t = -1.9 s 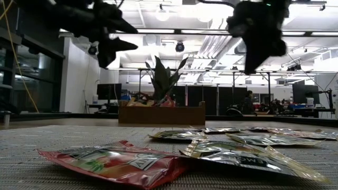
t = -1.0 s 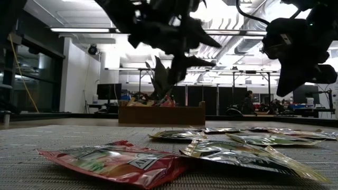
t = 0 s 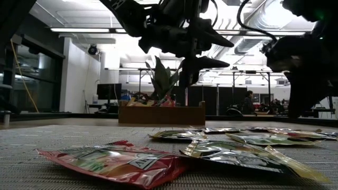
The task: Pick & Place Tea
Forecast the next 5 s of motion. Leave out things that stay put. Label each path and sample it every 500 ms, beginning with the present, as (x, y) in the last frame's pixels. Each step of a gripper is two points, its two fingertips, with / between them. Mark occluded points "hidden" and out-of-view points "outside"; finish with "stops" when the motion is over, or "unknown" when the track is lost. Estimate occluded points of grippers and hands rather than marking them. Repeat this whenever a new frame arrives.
red tea packet: (270, 130) (270, 130) (271, 129) (273, 128) (269, 127) (265, 126) (264, 126) (264, 126) (260, 126) (255, 126) (254, 125)
red tea packet: (119, 162) (119, 162) (119, 162) (115, 162) (99, 161) (82, 160) (78, 160) (78, 160) (69, 160) (57, 160) (54, 160)
gold lemon tea packet: (246, 158) (246, 158) (246, 158) (243, 158) (229, 158) (215, 158) (212, 158) (211, 158) (202, 158) (190, 157) (187, 157)
yellow tea packet: (178, 136) (178, 136) (178, 136) (177, 136) (171, 136) (164, 136) (163, 136) (163, 136) (158, 135) (152, 135) (151, 135)
dark gold tea packet: (219, 130) (219, 130) (219, 130) (218, 130) (215, 130) (212, 130) (211, 130) (211, 130) (208, 130) (203, 130) (202, 130)
green tea packet: (274, 139) (274, 139) (274, 139) (272, 139) (265, 140) (258, 140) (257, 140) (257, 140) (251, 140) (243, 139) (241, 139)
orange tea packet: (307, 135) (307, 135) (307, 135) (307, 135) (304, 135) (301, 135) (300, 135) (300, 135) (297, 135) (292, 134) (290, 134)
grey woven placemat: (177, 152) (177, 152) (177, 152) (176, 152) (172, 152) (169, 152) (168, 152) (168, 152) (165, 152) (161, 152) (160, 152)
robot's left gripper: (229, 61)/(233, 42) (228, 56)/(230, 36) (228, 56)/(230, 36) (228, 57)/(231, 38) (238, 79)/(244, 61) (239, 104)/(249, 87) (239, 112)/(249, 98) (234, 119)/(246, 106) stops
robot's right gripper: (292, 119)/(292, 119) (272, 111)/(272, 111) (280, 123)/(280, 123) (289, 132)/(289, 132) (291, 139)/(291, 139) (291, 139)/(291, 139) (290, 139)/(290, 139) (289, 139)/(289, 139) (281, 135)/(281, 135) (271, 132)/(271, 132) (270, 132)/(270, 132)

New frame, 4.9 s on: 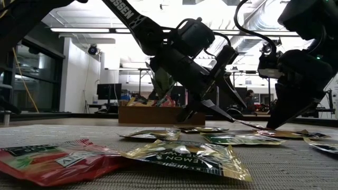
red tea packet: (253, 126) (255, 124) (253, 124) (251, 124) (236, 112) (202, 83) (182, 75) (171, 81) (162, 89) (160, 100) (161, 105)
robot's left gripper: (236, 117)/(247, 104) (241, 111)/(242, 110) (239, 113)/(239, 113) (236, 114)/(236, 114) (230, 95)/(230, 95) (204, 61)/(204, 61) (168, 66)/(168, 66) (163, 71)/(163, 71) (163, 75)/(163, 75) (161, 89)/(161, 89) (167, 90)/(167, 90)
robot's right gripper: (269, 132)/(269, 132) (270, 132)/(270, 132) (270, 132)/(270, 132) (266, 120)/(266, 120) (264, 98)/(264, 98) stops

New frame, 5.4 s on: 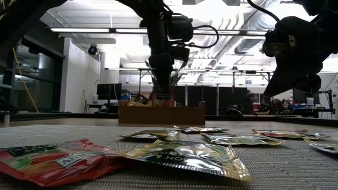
robot's left gripper: (168, 92)/(167, 92) (165, 89)/(164, 90) (154, 59)/(155, 58) (134, 32)/(134, 28) (113, 38)/(115, 31) (81, 52)/(80, 39) (20, 53)/(9, 31) outside outside outside outside
robot's right gripper: (266, 97)/(266, 97) (267, 97)/(267, 97) (267, 97)/(267, 97) (267, 94)/(267, 94) (265, 82)/(265, 82) (245, 37)/(245, 37) (193, 2)/(193, 2) (91, 15)/(91, 15) (111, 83)/(111, 83) (104, 122)/(104, 122) (104, 122)/(104, 122)

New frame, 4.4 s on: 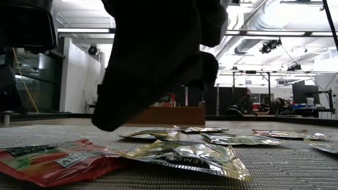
red tea packet: (54, 160) (54, 160) (54, 160) (45, 163) (27, 167) (17, 168) (14, 166) (10, 165) (11, 160) (19, 152) (27, 148)
gold lemon tea packet: (187, 157) (187, 157) (187, 157) (185, 157) (177, 157) (170, 156) (165, 155) (160, 155) (151, 153) (139, 147) (134, 143)
yellow tea packet: (151, 135) (151, 135) (151, 135) (148, 135) (140, 136) (133, 135) (129, 135) (125, 135) (121, 134) (119, 132) (119, 131)
dark gold tea packet: (202, 130) (202, 130) (202, 130) (199, 130) (190, 130) (182, 129) (177, 129) (173, 128) (169, 128) stops
green tea packet: (241, 139) (241, 139) (241, 139) (238, 139) (230, 139) (222, 138) (216, 138) (210, 137) (204, 137) (196, 135) (192, 134)
orange tea packet: (290, 134) (290, 134) (290, 134) (287, 134) (276, 134) (266, 133) (260, 133) (254, 132) (247, 132) (240, 131) (237, 130)
yellow-green tea packet: (333, 146) (333, 146) (333, 146) (332, 147) (327, 146) (321, 145) (317, 145) (312, 145) (305, 144) (294, 142) (286, 141)
grey woven placemat: (160, 152) (160, 152) (160, 152) (158, 152) (153, 152) (148, 152) (146, 152) (143, 151) (139, 150) (136, 148) (135, 147)
robot's left gripper: outside outside outside outside outside (9, 149)/(8, 123) (8, 151)/(10, 125) (0, 154)/(1, 128) outside outside outside
robot's right gripper: (107, 125)/(107, 125) (104, 122)/(104, 122) (105, 122)/(105, 122) (108, 148)/(108, 148) outside outside (78, 181)/(78, 181) (68, 169)/(68, 169) (68, 167)/(68, 167) (67, 153)/(67, 153) (71, 148)/(71, 148)

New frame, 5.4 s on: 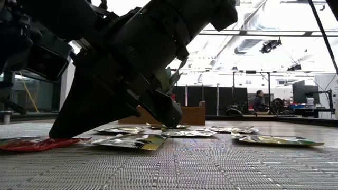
red tea packet: (34, 144) (33, 144) (31, 144) (30, 144) (28, 142) (27, 141) (54, 113) (73, 77) (83, 40) (97, 37) (99, 39)
gold lemon tea packet: (129, 141) (129, 141) (129, 141) (130, 140) (133, 140) (136, 139) stops
dark gold tea packet: (168, 126) (166, 126) (164, 126) (163, 126) stops
orange tea packet: (233, 130) (231, 130) (229, 129) (227, 129) (225, 129) stops
yellow-green tea packet: (276, 139) (273, 139) (270, 138) (267, 138) (265, 137) (263, 136) stops
robot's left gripper: outside outside outside outside outside outside (20, 102)/(20, 102) (33, 68)/(33, 68) (53, 30)/(53, 30) (71, 31)/(71, 31) (72, 31)/(72, 31)
robot's right gripper: (69, 139)/(69, 139) (68, 140)/(68, 140) (63, 137)/(63, 137) (64, 140)/(64, 140) (57, 136)/(57, 136) (52, 108)/(52, 108) (78, 40)/(78, 40) (117, 1)/(117, 1) outside/(110, 11) outside/(104, 9) (102, 1)/(108, 16)

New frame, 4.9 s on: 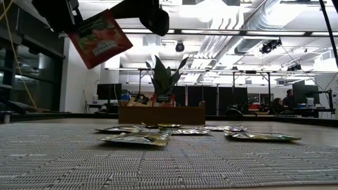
red tea packet: (99, 39) (99, 36) (118, 47) (138, 57) (158, 68) (157, 66) (159, 69) (159, 76) (157, 82) (163, 101) (164, 103)
robot's left gripper: (72, 31)/(72, 31) (72, 31)/(72, 31) (81, 35)/(80, 31) (86, 39)/(88, 29) (80, 34)/(85, 25) (77, 46)/(83, 38) (82, 42)/(89, 35) (90, 32)/(94, 25) (87, 36)/(90, 22) (89, 31)/(90, 14) (89, 30)/(90, 13)
robot's right gripper: outside/(108, 15) (106, 11)/(106, 11) (107, 16)/(107, 16) (134, 45)/(134, 45) (156, 48)/(156, 48) (158, 40)/(158, 40) (163, 46)/(163, 46) (165, 64)/(165, 64) (165, 67)/(165, 67) (167, 85)/(167, 85) (169, 87)/(169, 87)

